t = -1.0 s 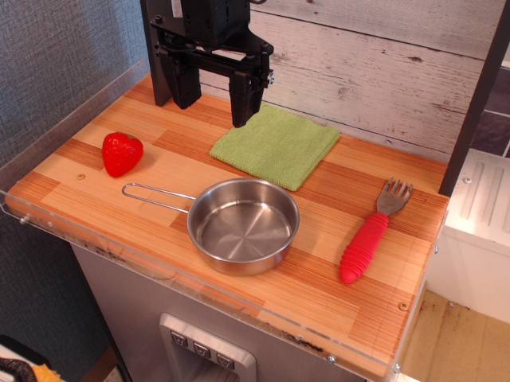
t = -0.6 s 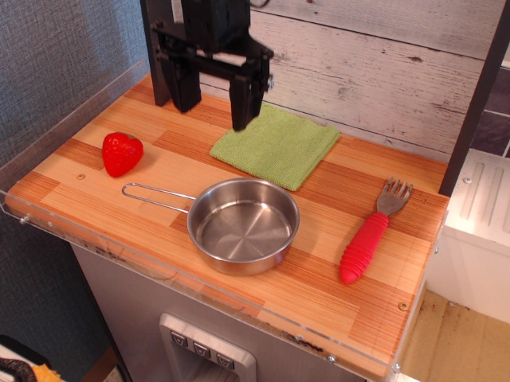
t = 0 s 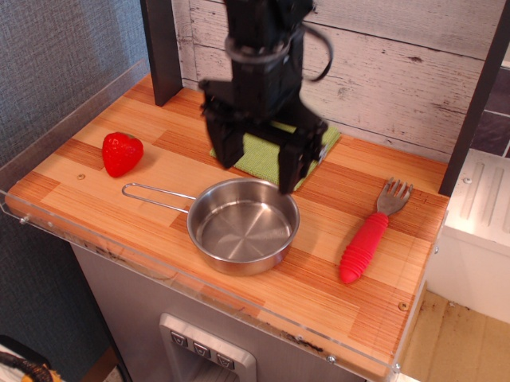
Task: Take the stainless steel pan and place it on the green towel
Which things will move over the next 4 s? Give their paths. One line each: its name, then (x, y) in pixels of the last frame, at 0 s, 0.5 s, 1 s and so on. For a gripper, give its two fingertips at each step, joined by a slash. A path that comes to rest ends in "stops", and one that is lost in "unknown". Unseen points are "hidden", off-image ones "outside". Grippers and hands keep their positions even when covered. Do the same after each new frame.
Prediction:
stainless steel pan: (238, 224) (239, 225) (242, 226) (250, 217) (243, 198) (249, 143) (257, 124) (257, 132) (261, 135)
black robot gripper: (229, 166)/(288, 192) (247, 229)/(299, 256) (264, 255)/(297, 275) (280, 255)/(293, 263) (275, 236)/(284, 243) (283, 174)/(292, 180) (288, 149)/(296, 155) (284, 154)/(300, 164) (280, 156)/(309, 172)

